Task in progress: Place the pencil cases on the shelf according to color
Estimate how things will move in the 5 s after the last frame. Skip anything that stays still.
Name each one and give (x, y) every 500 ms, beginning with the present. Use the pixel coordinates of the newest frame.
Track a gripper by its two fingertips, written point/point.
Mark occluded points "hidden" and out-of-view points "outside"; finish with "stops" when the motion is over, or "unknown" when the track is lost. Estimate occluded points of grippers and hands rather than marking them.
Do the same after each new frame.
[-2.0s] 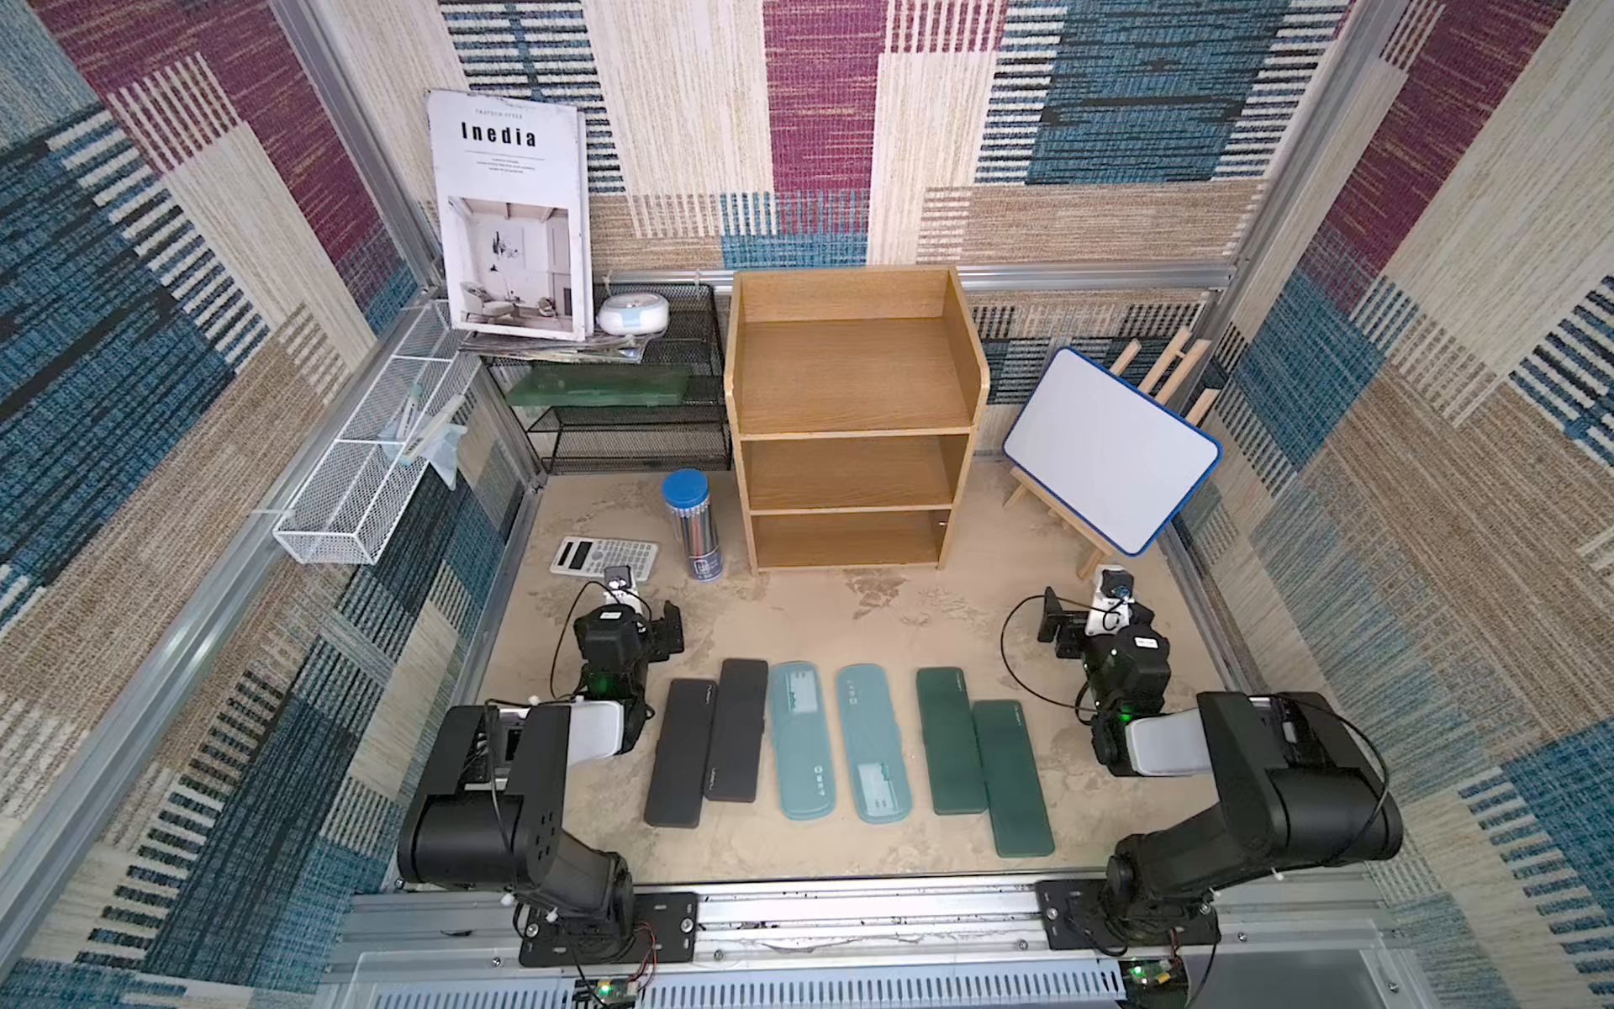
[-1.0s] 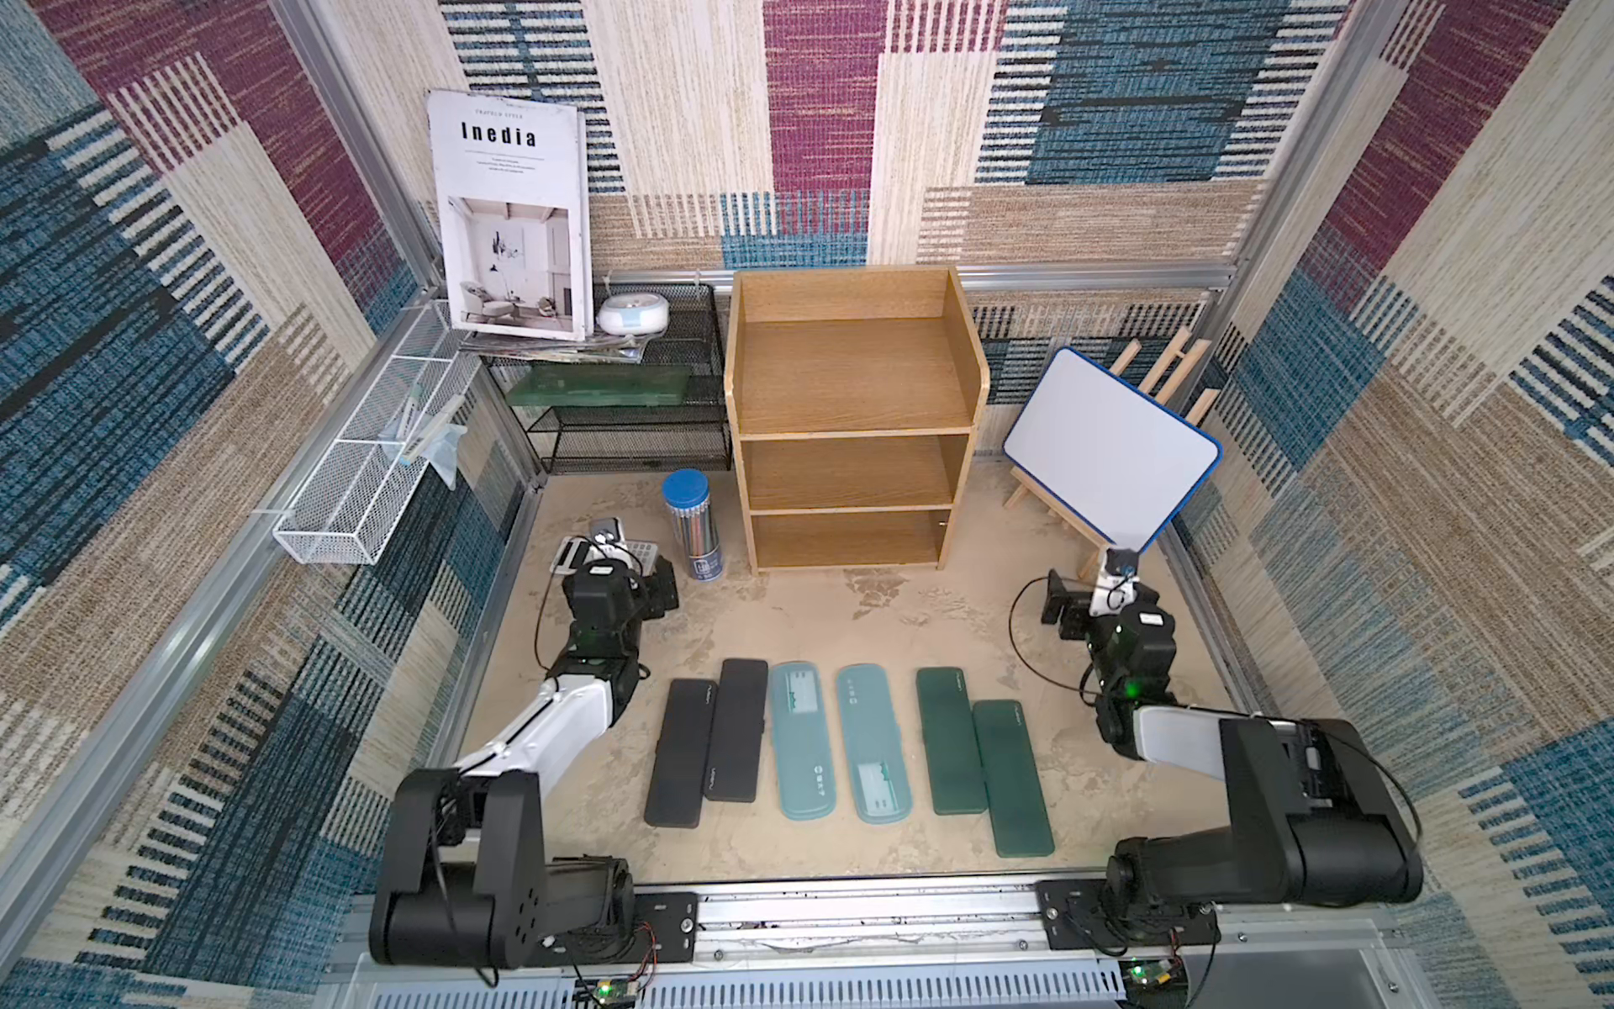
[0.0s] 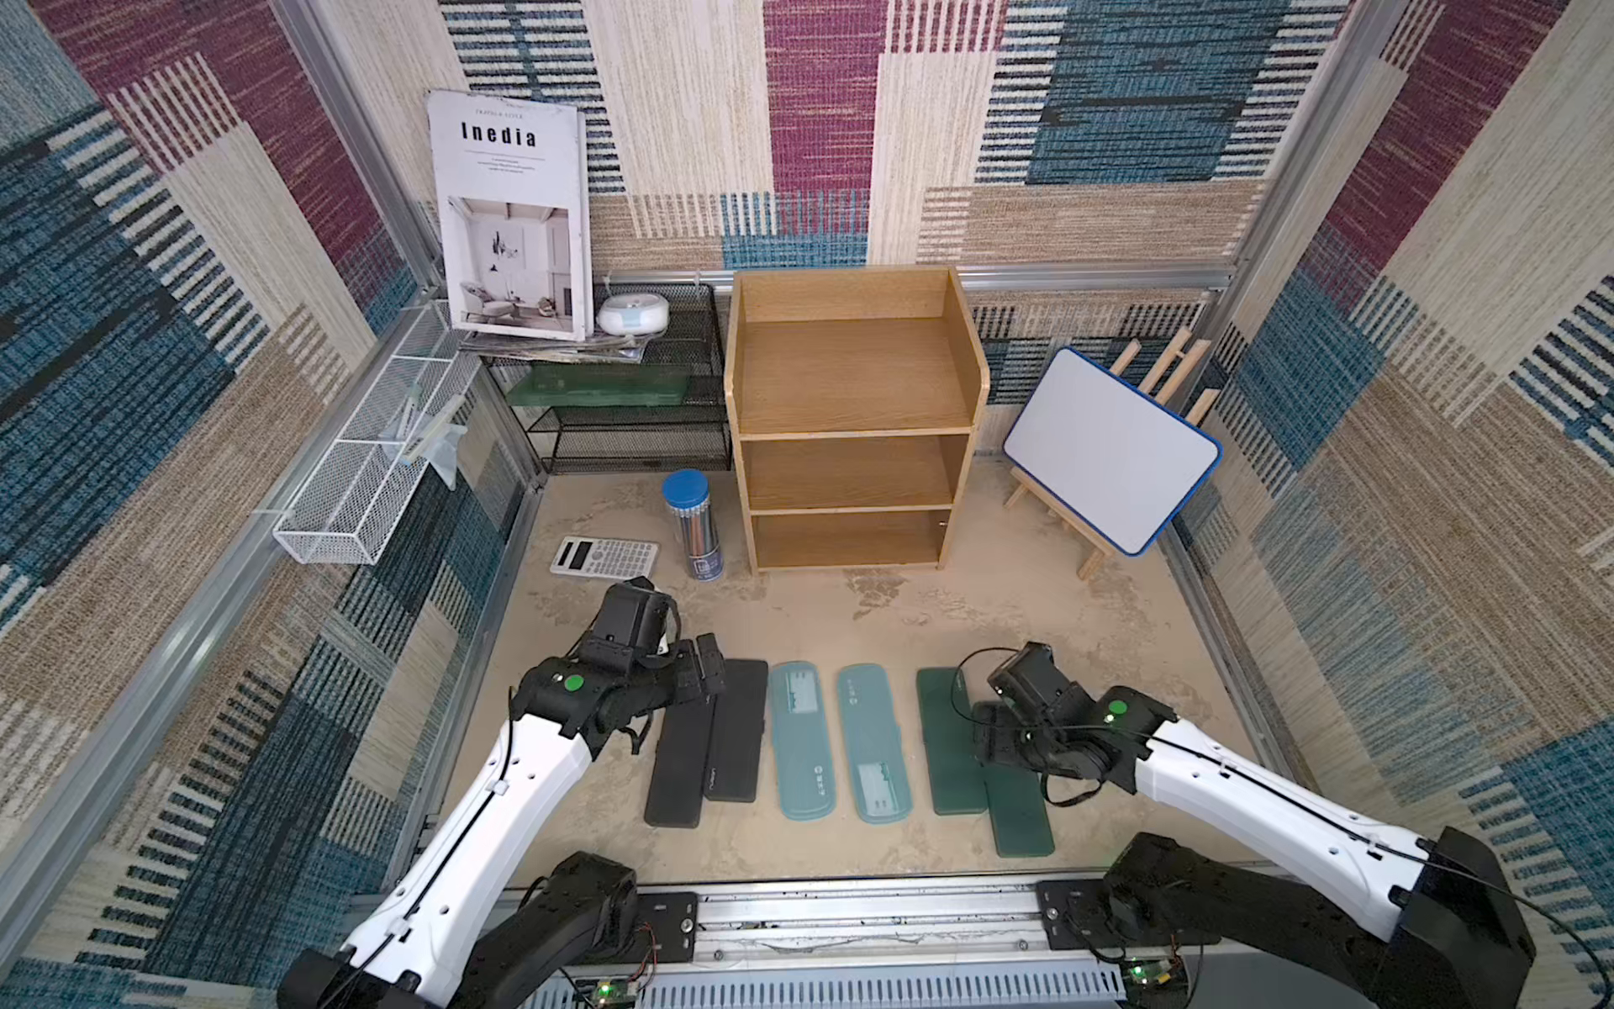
dark green pencil case: (1011, 777) (1011, 777) (1019, 777) (1012, 764) (1006, 752) (1001, 742) stops
robot's right gripper: (975, 738)/(1036, 748) (981, 758)/(1045, 773) (993, 739)/(1053, 754) (982, 711)/(1034, 722) (970, 663)/(1032, 673) (976, 731)/(1041, 741) (982, 729)/(1049, 745) (978, 731)/(1045, 746) (984, 776)/(1052, 791) (980, 781)/(1040, 794) (978, 767)/(1029, 777)

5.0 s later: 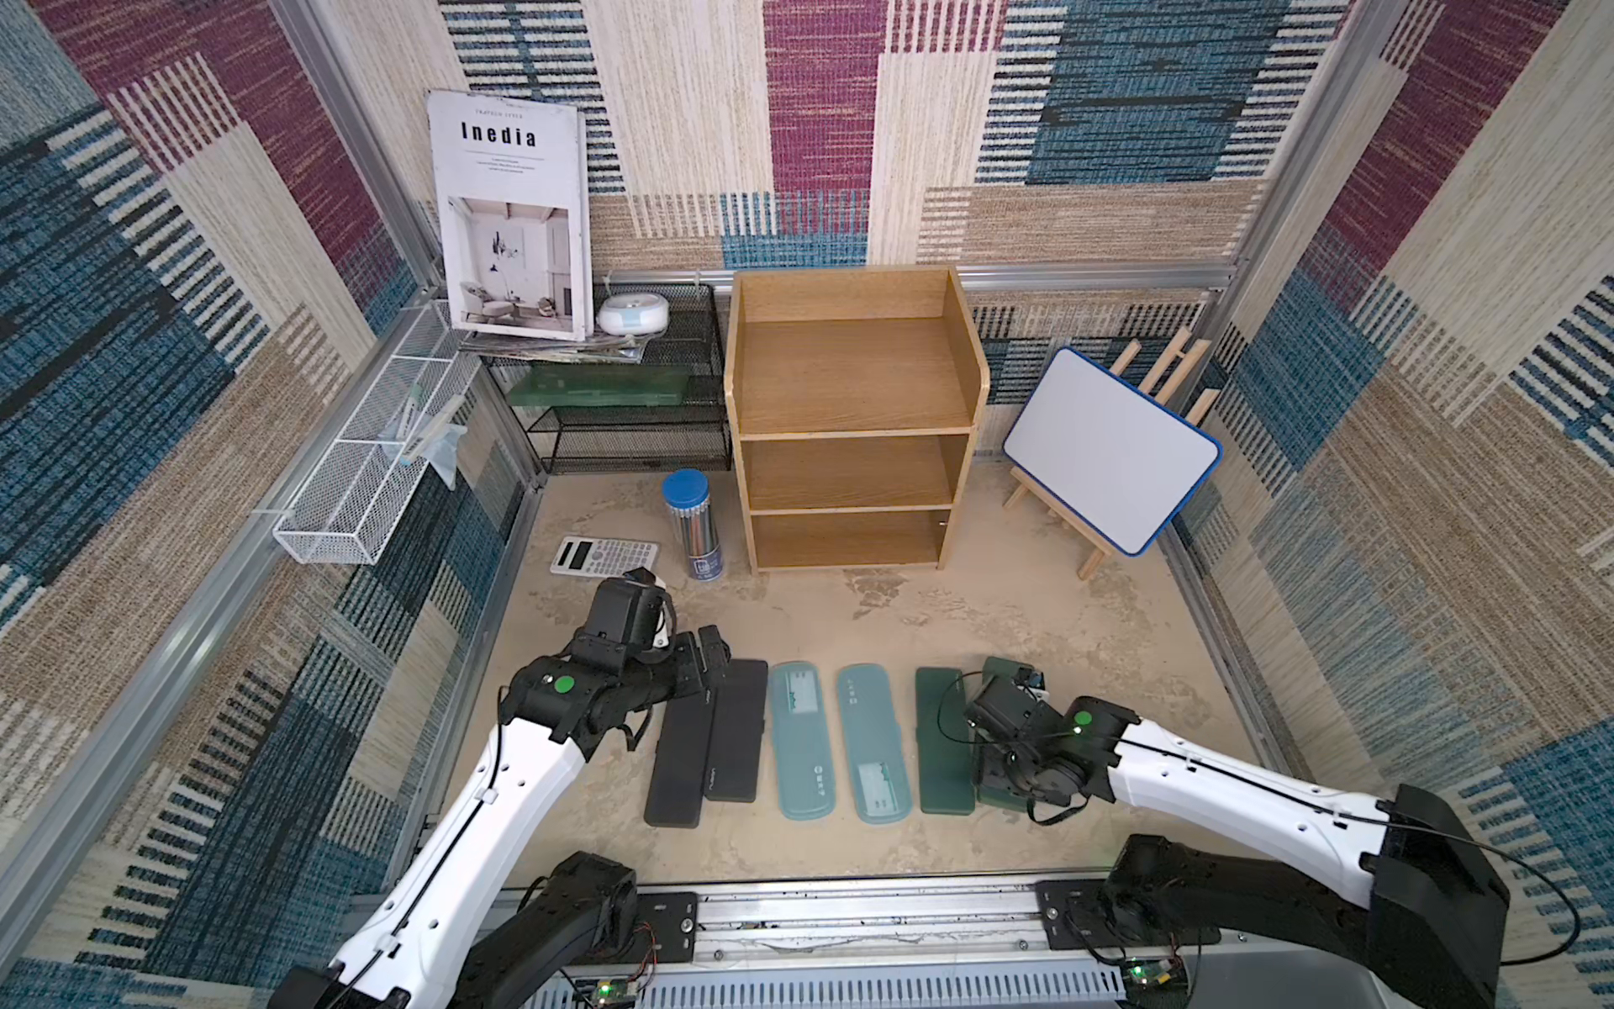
dark green pencil case: (1004, 732) (966, 608) (936, 421) (917, 358) (903, 364) stops
robot's left gripper: (662, 671)/(729, 652) (687, 584)/(753, 568) (702, 553)/(767, 541) (712, 568)/(775, 560) (718, 580)/(779, 573) (718, 580)/(779, 573) (708, 587)/(770, 585) (695, 584)/(759, 584) stops
robot's right gripper: (978, 767)/(1029, 777) (938, 653)/(990, 656) (907, 470)/(960, 468) (889, 404)/(939, 398) (885, 384)/(944, 379) (884, 382)/(955, 372) (916, 425)/(990, 414) (954, 667)/(1018, 667) (921, 753)/(984, 754) (918, 772)/(983, 771) (938, 774)/(1005, 774)

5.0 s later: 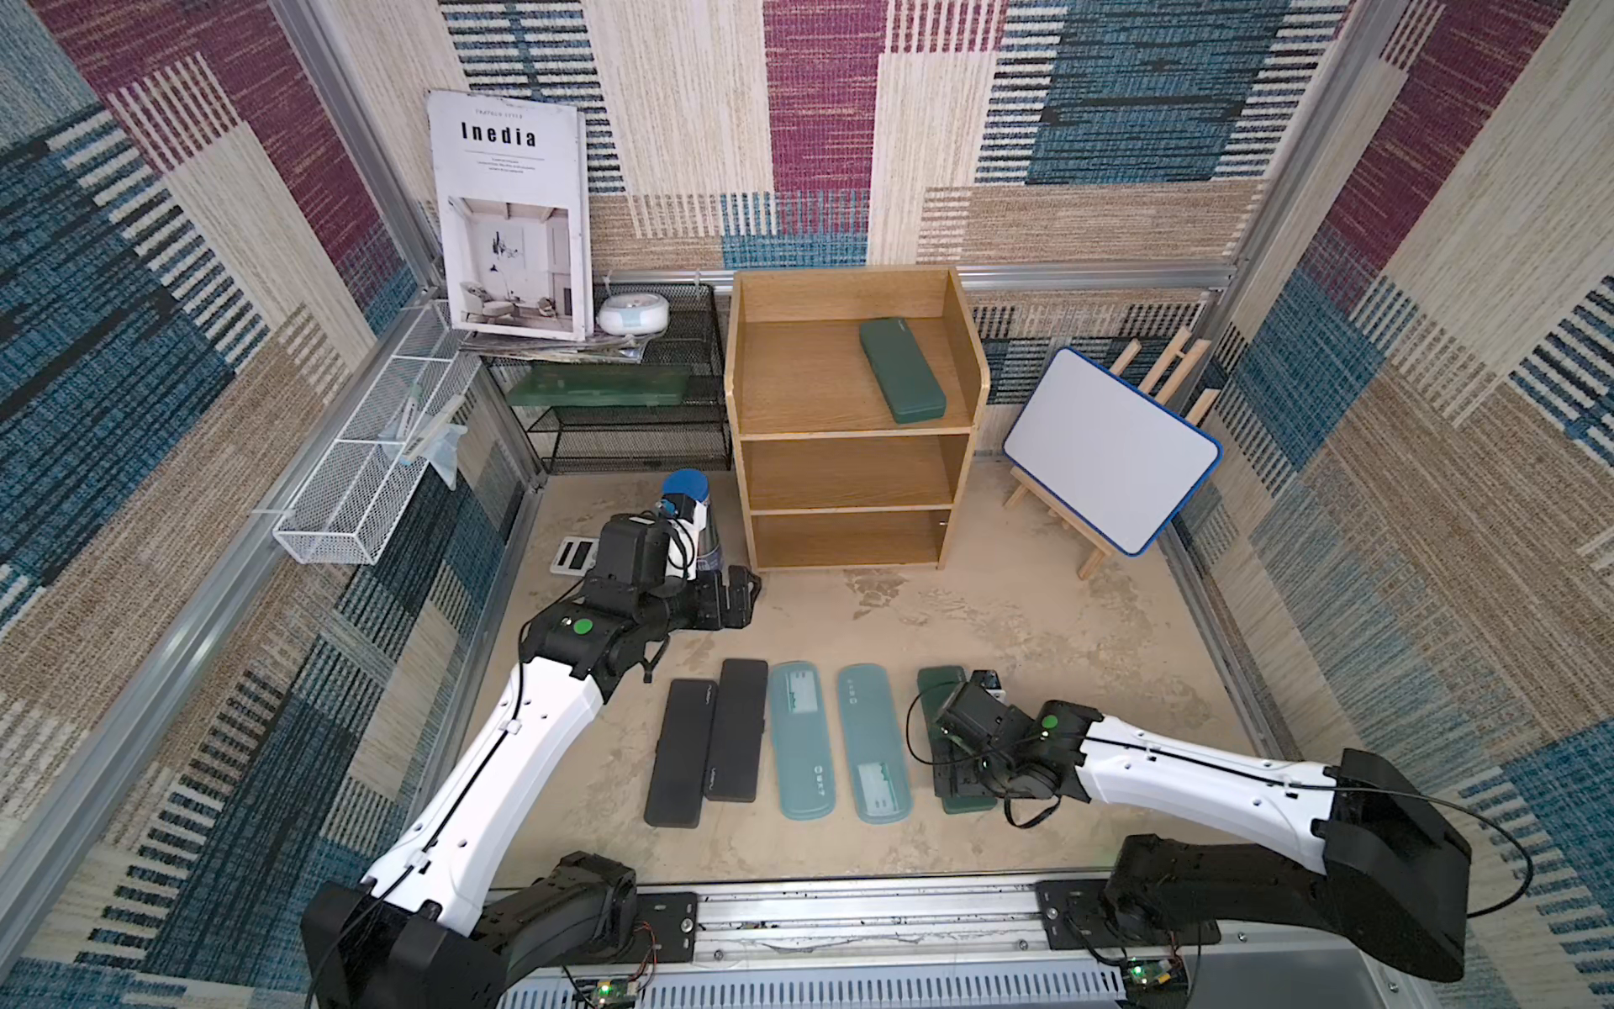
dark green pencil case: (956, 739) (953, 737) (953, 737) (942, 668) (925, 475) (853, 355) (823, 373) stops
robot's left gripper: (695, 583)/(759, 583) (697, 583)/(761, 584) (697, 583)/(761, 584) (700, 563)/(764, 561) (701, 539)/(764, 531) (690, 536)/(752, 523) (696, 538)/(757, 524) (696, 539)/(756, 524) (709, 537)/(766, 526) (703, 593)/(761, 584) (705, 592)/(764, 582)
robot's right gripper: (938, 774)/(1005, 774) (935, 803)/(1001, 797) (942, 800)/(991, 795) (924, 746)/(975, 743) (897, 542)/(950, 540) (821, 408)/(872, 402) (805, 405)/(865, 397) (802, 388)/(870, 380) (848, 448)/(918, 432) (899, 611)/(961, 598) (862, 724)/(921, 706)

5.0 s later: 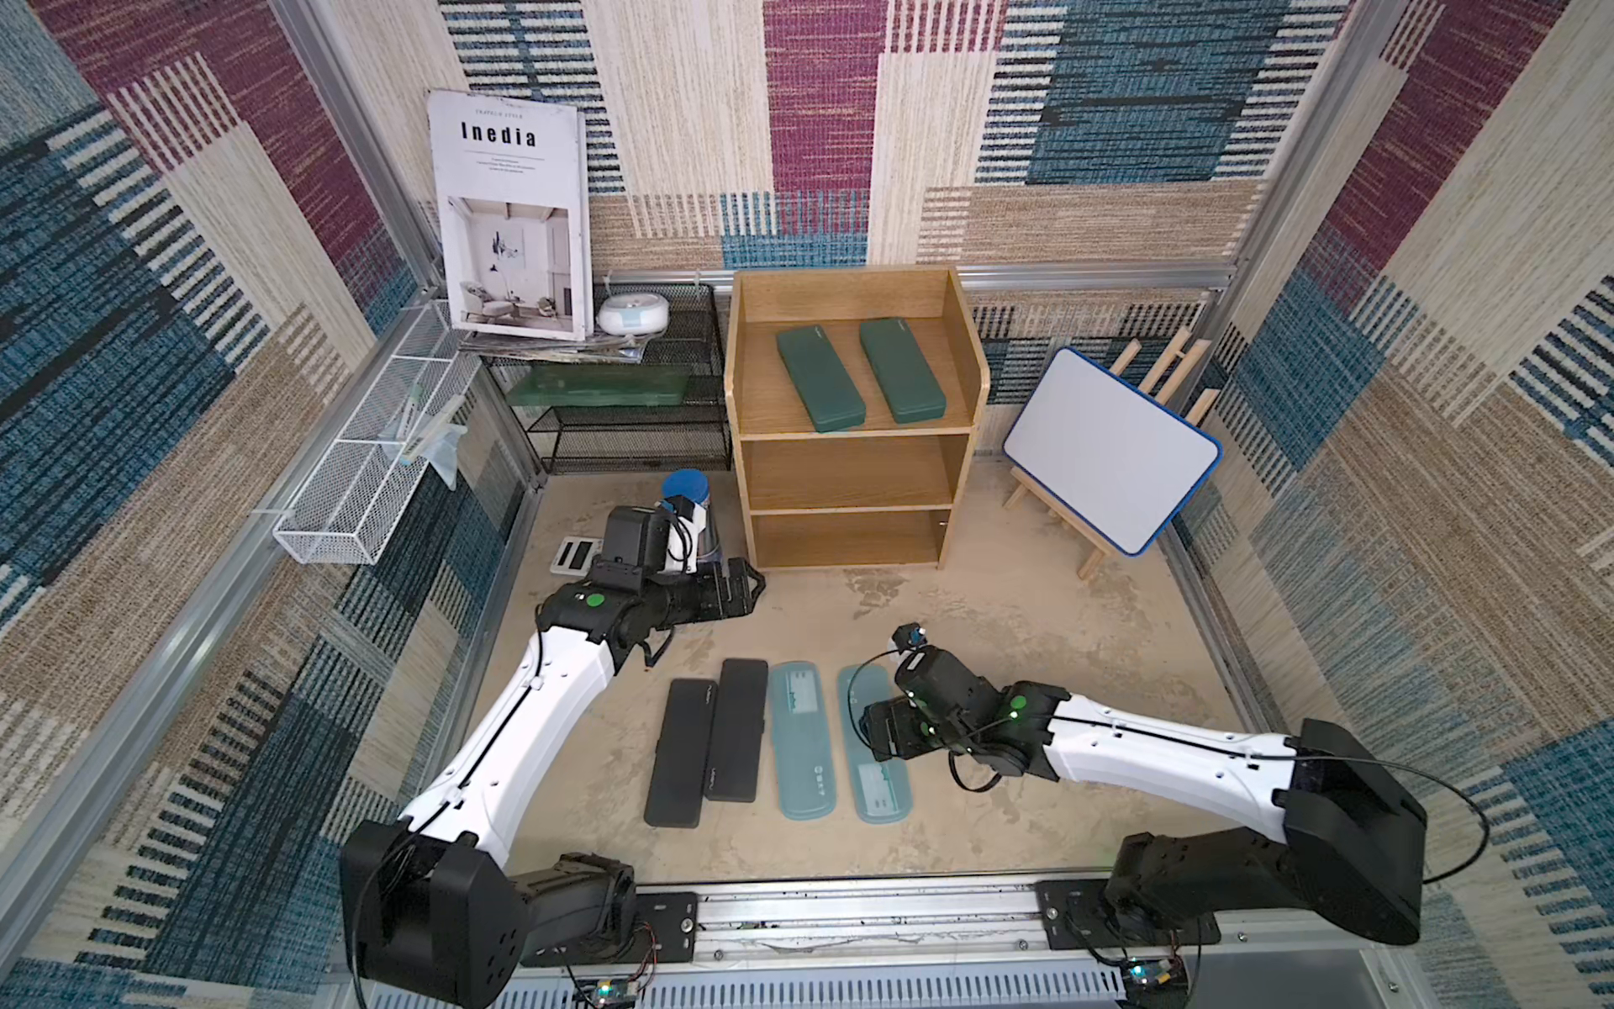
light blue pencil case: (873, 742) (882, 742) (891, 742) (895, 742) (893, 741) (891, 739) (904, 705) (910, 602) (895, 500) (883, 488) (888, 485)
robot's right gripper: (862, 724)/(921, 706) (839, 746)/(899, 726) (864, 747)/(927, 730) (873, 782)/(937, 764) (875, 806)/(940, 789) (885, 810)/(938, 794) (888, 789)/(941, 777) (896, 664)/(951, 659) (874, 541)/(924, 534) (870, 527)/(921, 521) (870, 515)/(930, 512)

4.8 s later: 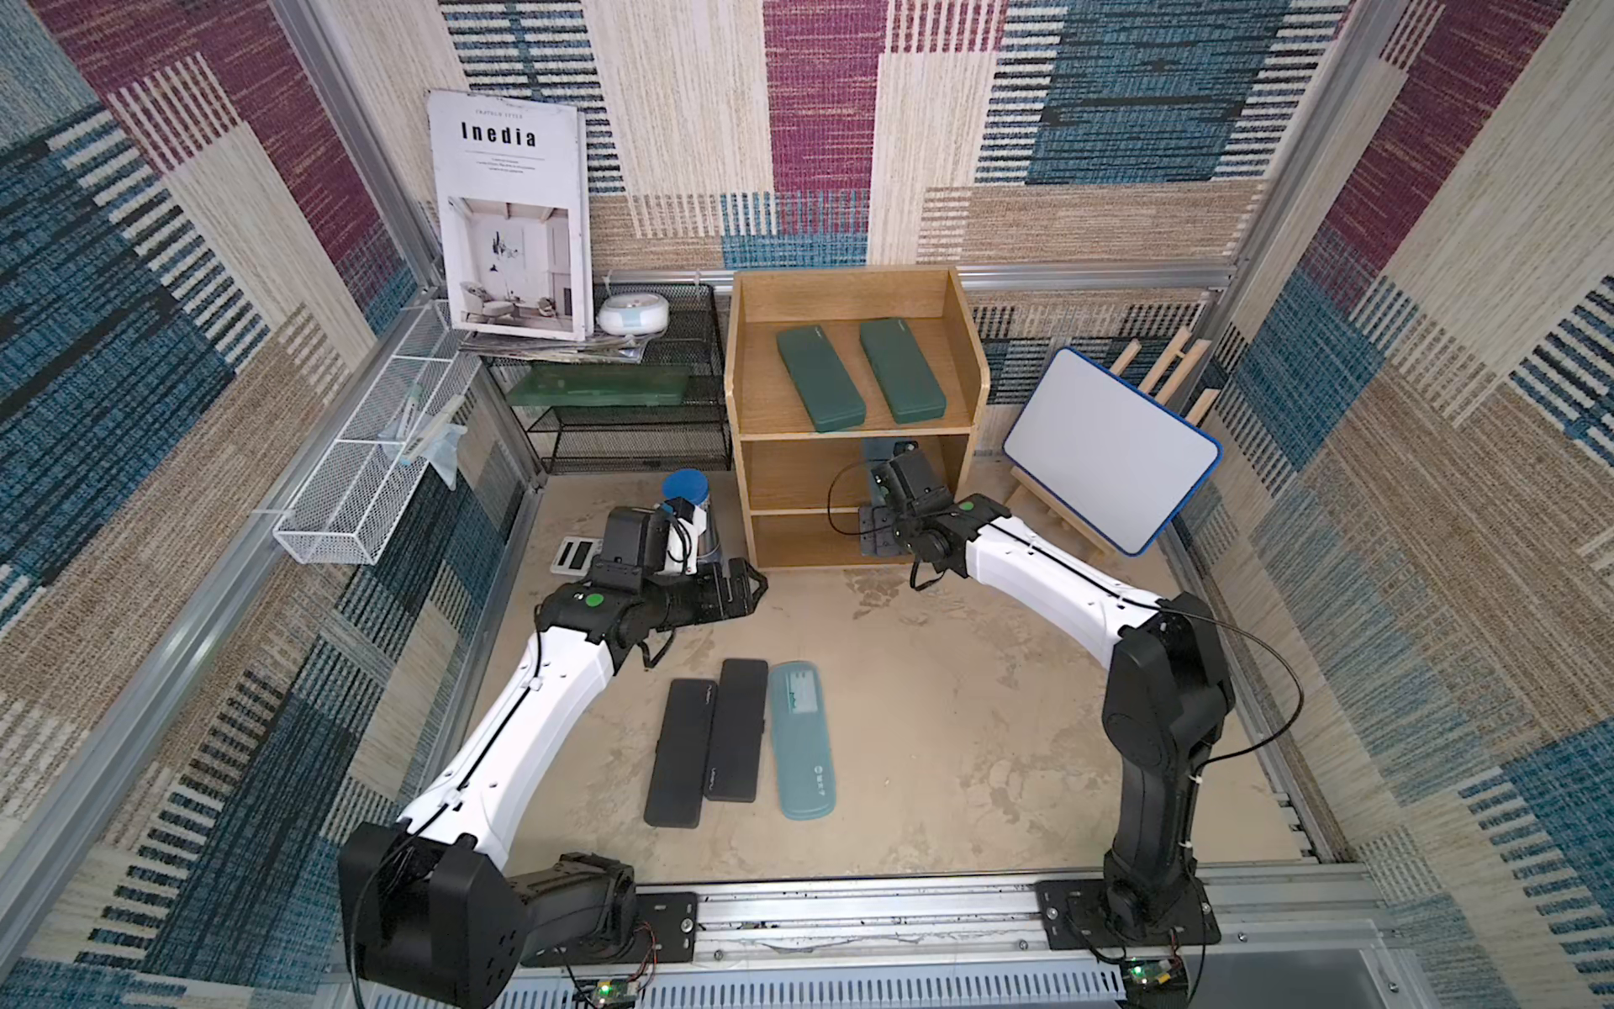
light blue pencil case: (802, 739) (802, 739) (802, 739) (802, 739) (802, 739) (802, 739) (802, 739) (820, 734) (842, 729) (860, 724) (860, 724)
robot's left gripper: (709, 596)/(766, 584) (708, 596)/(766, 584) (708, 597)/(765, 585) (710, 602)/(769, 590) (741, 682)/(806, 674) (779, 748)/(848, 748) (773, 756)/(840, 751) (833, 746)/(901, 744) (763, 698)/(835, 693) (628, 637)/(706, 630) (603, 667)/(677, 655)
robot's right gripper: (869, 526)/(928, 521) (881, 523)/(933, 520) (891, 544)/(907, 543) (885, 518)/(906, 516) (904, 599)/(956, 590) (918, 677)/(975, 668) (923, 688)/(982, 679) (941, 685)/(1003, 676) (916, 706)/(973, 694) (865, 758)/(923, 740) (852, 778)/(912, 753)

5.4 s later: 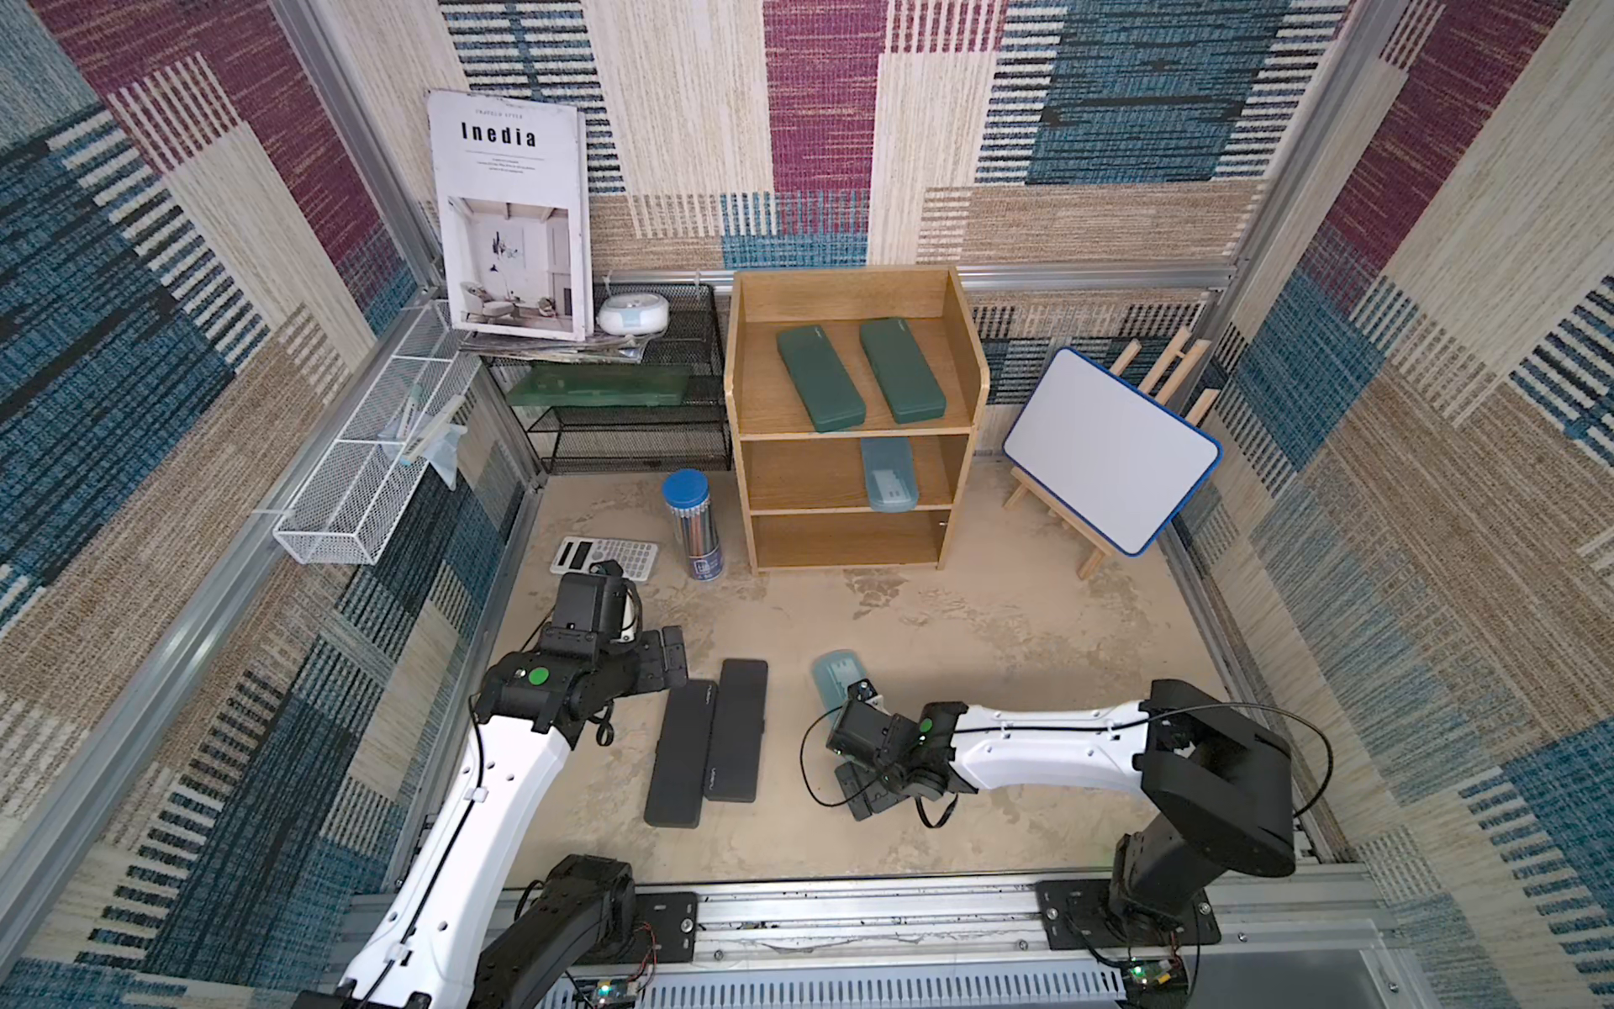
light blue pencil case: (860, 724) (856, 675) (853, 625) (827, 517) (815, 497) (810, 489) (811, 489) (812, 489) (810, 472) stops
robot's left gripper: (607, 664)/(680, 651) (608, 664)/(682, 651) (615, 665)/(688, 653) (629, 668)/(698, 656) (636, 669)/(705, 658) (642, 669)/(709, 659) (642, 668)/(710, 658) (638, 668)/(706, 658) (637, 668)/(706, 658) (650, 666)/(717, 656) (693, 716)/(761, 705)
robot's right gripper: (852, 792)/(911, 762) (864, 788)/(913, 766) (845, 708)/(898, 691) (809, 578)/(860, 567) (796, 537)/(846, 528) (790, 528)/(847, 520) (807, 550)/(863, 540) (810, 591)/(835, 585) (788, 534)/(813, 529) (793, 555)/(830, 545) (830, 677)/(884, 654)

